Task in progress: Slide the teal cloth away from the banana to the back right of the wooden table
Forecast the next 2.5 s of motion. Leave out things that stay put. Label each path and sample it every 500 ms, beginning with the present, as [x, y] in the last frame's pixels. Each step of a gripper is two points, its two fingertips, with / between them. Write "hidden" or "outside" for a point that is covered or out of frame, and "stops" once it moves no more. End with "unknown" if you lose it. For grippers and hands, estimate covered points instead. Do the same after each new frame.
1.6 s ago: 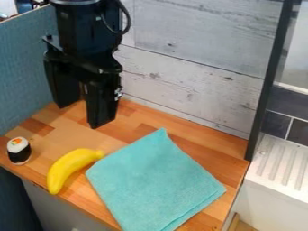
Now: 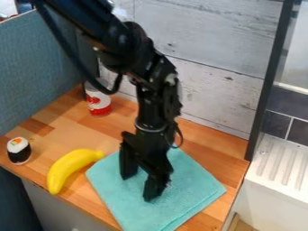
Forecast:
teal cloth: [154, 184] [172, 175] [181, 167] [189, 163] stops
black robot gripper: [128, 177]/[151, 199] [147, 169]/[172, 187] [159, 163]/[189, 176] [169, 154]/[201, 165] [156, 135]/[192, 149] [115, 135]/[155, 153]

